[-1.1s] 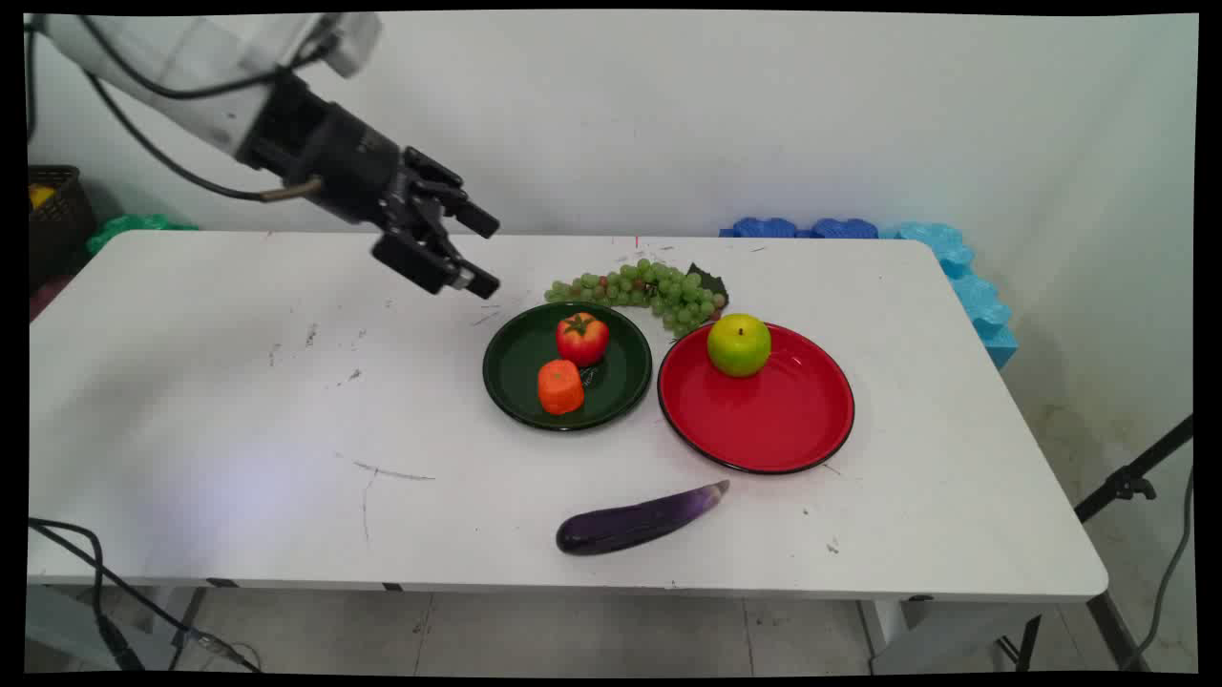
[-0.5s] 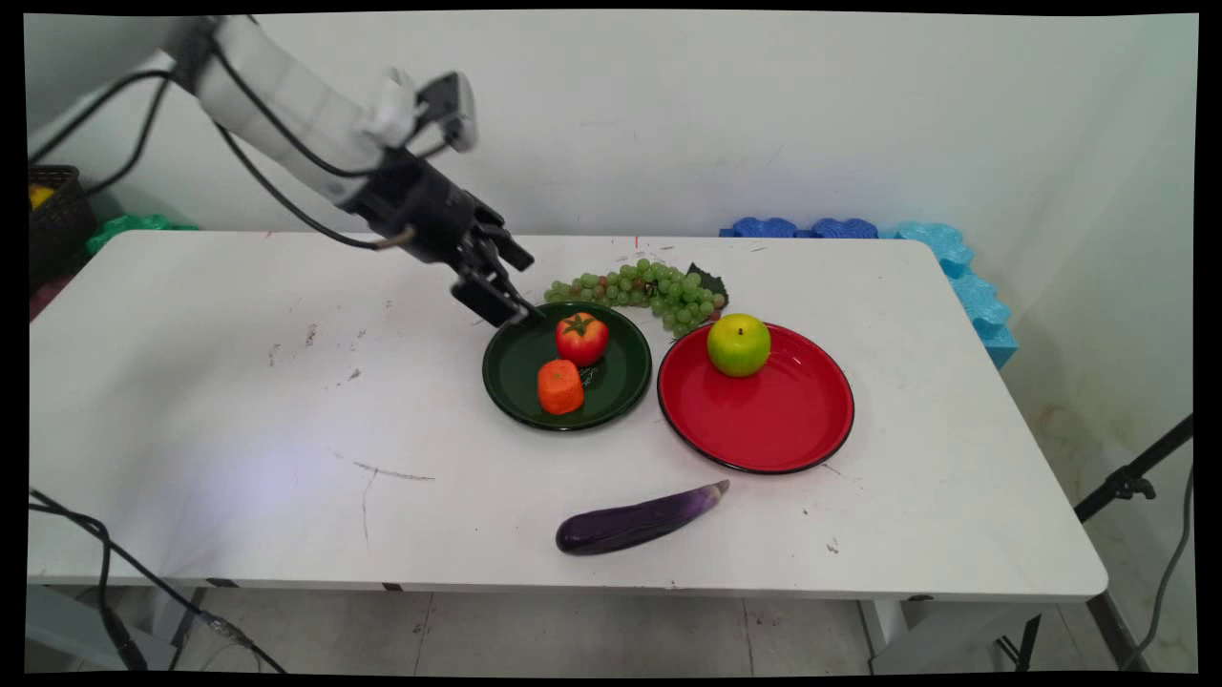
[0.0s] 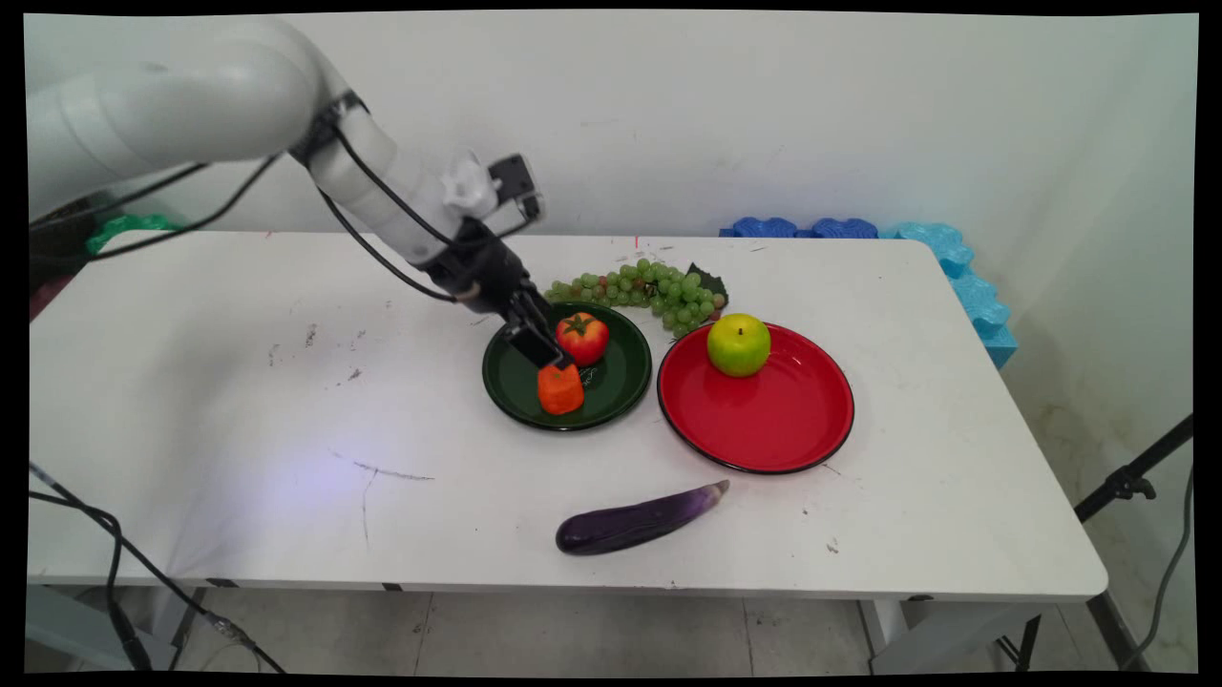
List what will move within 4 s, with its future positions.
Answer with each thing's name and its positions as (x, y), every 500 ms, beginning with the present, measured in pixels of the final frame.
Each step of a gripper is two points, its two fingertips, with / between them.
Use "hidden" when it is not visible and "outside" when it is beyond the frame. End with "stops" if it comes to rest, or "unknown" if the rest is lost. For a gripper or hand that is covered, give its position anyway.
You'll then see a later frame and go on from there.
orange pepper: (559, 387) (559, 387) (561, 387) (564, 384) (578, 377) (609, 382) (635, 421) (640, 440) (641, 453)
robot gripper: (563, 365)/(556, 319) (569, 392)/(566, 350) (574, 401)/(571, 365) (578, 399)/(574, 369) (591, 393)/(587, 362) (622, 400)/(616, 367) (648, 442)/(640, 407) (653, 462)/(645, 426) (656, 473)/(647, 435)

